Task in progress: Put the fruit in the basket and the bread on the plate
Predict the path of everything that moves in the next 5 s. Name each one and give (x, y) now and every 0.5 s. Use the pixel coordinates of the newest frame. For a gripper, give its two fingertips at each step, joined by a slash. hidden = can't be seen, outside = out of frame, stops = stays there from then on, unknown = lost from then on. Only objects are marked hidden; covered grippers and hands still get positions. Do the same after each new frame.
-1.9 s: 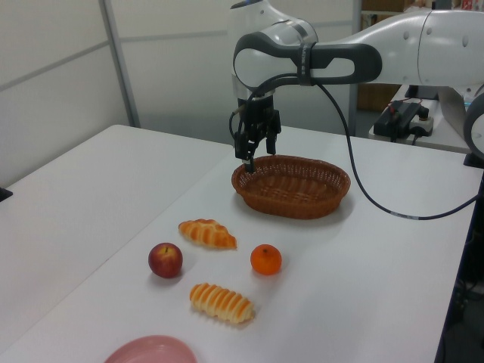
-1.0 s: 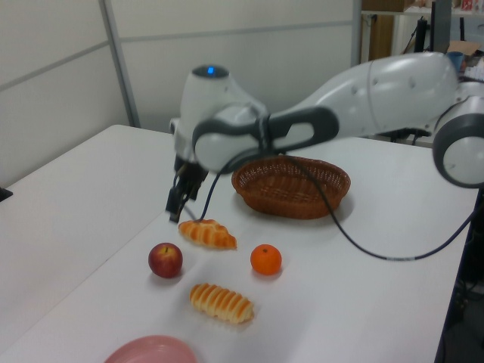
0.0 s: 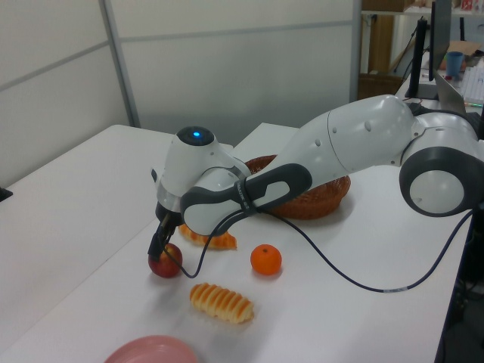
red apple: (166, 260) (165, 259) (160, 223) (243, 167) (285, 162) (296, 181) (304, 193) (306, 195) (306, 195) (306, 195) hidden
gripper: (169, 234)/(155, 259) (170, 244)/(159, 269) (171, 208)/(152, 228) (261, 150)/(241, 165) (295, 151)/(275, 165) (305, 167)/(288, 183) (297, 163)/(280, 181) (264, 189)/(250, 210) (266, 243)/(261, 272) (259, 243)/(254, 272) (233, 273)/(230, 307)

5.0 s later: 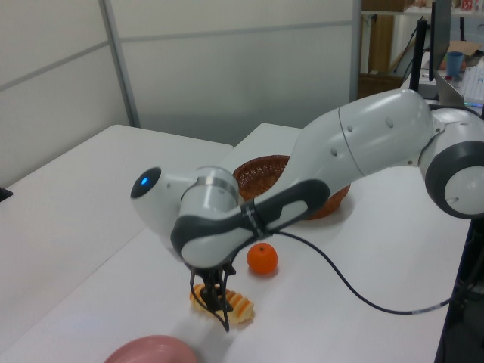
orange: (262, 258) (262, 258) (262, 258) (262, 258) (262, 258) (262, 258) (262, 258) (262, 258) (264, 253) (261, 235) (267, 195)
ridged bread roll: (222, 303) (219, 301) (206, 291) (175, 313) (138, 358) hidden hidden hidden hidden hidden hidden
gripper: (233, 273)/(230, 307) (233, 296)/(232, 327) (223, 290)/(222, 302) (190, 308)/(189, 322) (146, 353)/outside (149, 351)/outside (209, 253)/(203, 292) (256, 229)/(257, 262) (265, 237)/(267, 267) (269, 232)/(270, 258) (271, 166)/(262, 187)

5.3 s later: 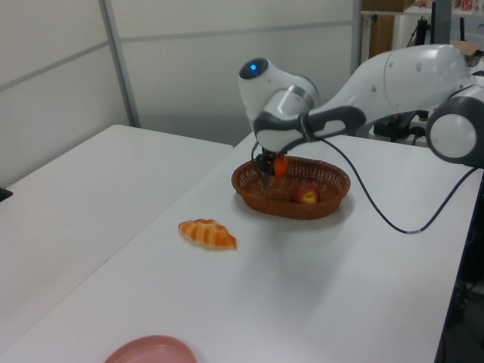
orange: (275, 165) (278, 180) (275, 186) (275, 186) (275, 186) (275, 186) (275, 186) hidden (275, 186) stops
croissant: (208, 234) (208, 234) (208, 234) (208, 234) (208, 234) (201, 228) (186, 213) (126, 264) (138, 353) (153, 353) (153, 354)
gripper: (284, 153)/(273, 171) (288, 169)/(278, 188) (277, 157)/(263, 179) (226, 205)/(216, 232) (226, 226)/(220, 249) (224, 234)/(222, 242) (202, 215)/(200, 218) (146, 267)/(144, 271) (158, 348)/(156, 354) (177, 344)/(176, 358) (183, 272)/(171, 306)

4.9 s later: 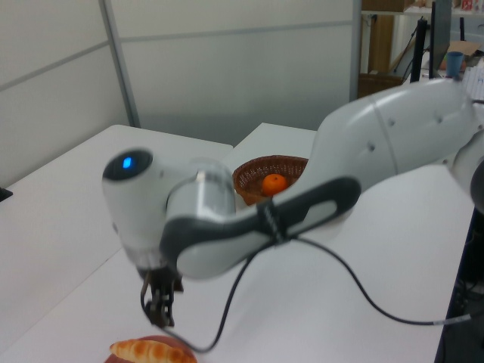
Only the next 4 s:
gripper: (178, 293)/(169, 324) (234, 187)/(214, 214) (284, 147)/(262, 167) (304, 138)/(284, 155) (308, 136)/(289, 152) (312, 133)/(293, 148) (315, 130)/(296, 145) (333, 119)/(314, 132) (327, 120)/(309, 133)

